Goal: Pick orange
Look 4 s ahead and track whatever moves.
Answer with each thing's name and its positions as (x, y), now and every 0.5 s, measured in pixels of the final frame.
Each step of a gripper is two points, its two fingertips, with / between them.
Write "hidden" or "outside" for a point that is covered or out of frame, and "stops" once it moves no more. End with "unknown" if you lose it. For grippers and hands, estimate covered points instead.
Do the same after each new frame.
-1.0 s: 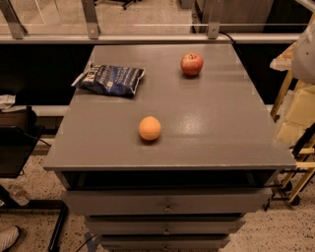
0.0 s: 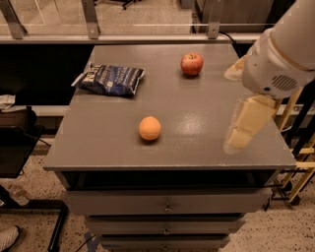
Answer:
robot gripper: (230, 150)/(226, 75) (186, 154)/(185, 81) (181, 156)/(181, 85) (172, 157)/(173, 90) (162, 158)/(164, 95) (155, 158)/(158, 99) (148, 156)/(151, 105) (148, 148)/(151, 111) (147, 141)/(150, 118)

